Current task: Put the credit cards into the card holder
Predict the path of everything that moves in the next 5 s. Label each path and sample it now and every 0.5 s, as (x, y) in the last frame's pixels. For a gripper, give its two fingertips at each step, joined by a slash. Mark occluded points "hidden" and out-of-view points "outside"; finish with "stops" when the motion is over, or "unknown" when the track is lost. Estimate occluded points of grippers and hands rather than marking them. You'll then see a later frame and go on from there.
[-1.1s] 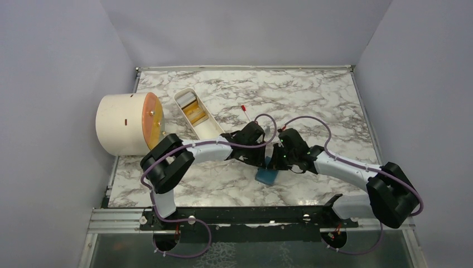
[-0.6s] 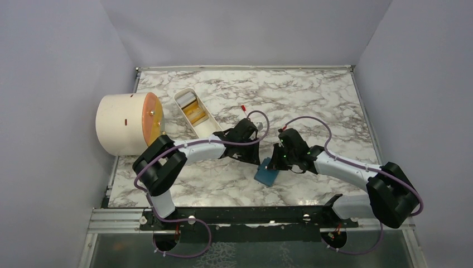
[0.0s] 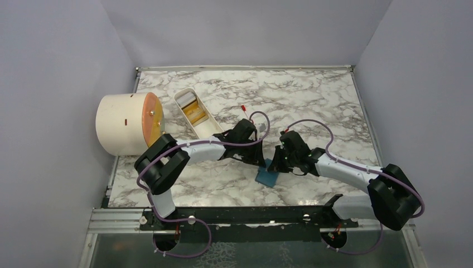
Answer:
robot's left gripper: (265, 166)/(266, 166) (266, 168)/(266, 168) (266, 168)/(266, 168) (266, 168)/(266, 168) (267, 169)/(267, 169) (266, 169)/(267, 169) (266, 168)/(266, 168) (265, 167)/(266, 168) (266, 168)/(266, 168) (265, 166)/(265, 166) (250, 134)/(267, 137)
robot's right gripper: (268, 169)/(269, 170) (268, 169)/(269, 170) (269, 169)/(270, 169) (269, 171)/(270, 171) (269, 170)/(269, 170) (269, 170)/(269, 170) (268, 169)/(269, 169) (268, 169)/(269, 169) (268, 170)/(269, 170) (268, 167)/(270, 167) (270, 145)/(288, 148)

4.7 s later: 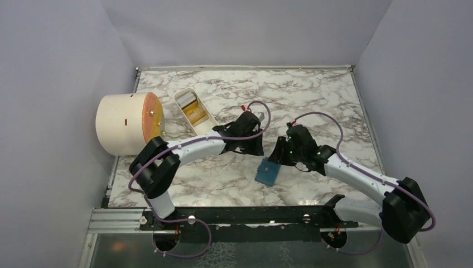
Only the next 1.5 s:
robot's left gripper: (260, 153)/(263, 154) (245, 123)/(264, 128) (232, 122)/(251, 128) unknown
robot's right gripper: (269, 159)/(275, 160) (279, 131)/(298, 135) (288, 129)/(308, 133) unknown

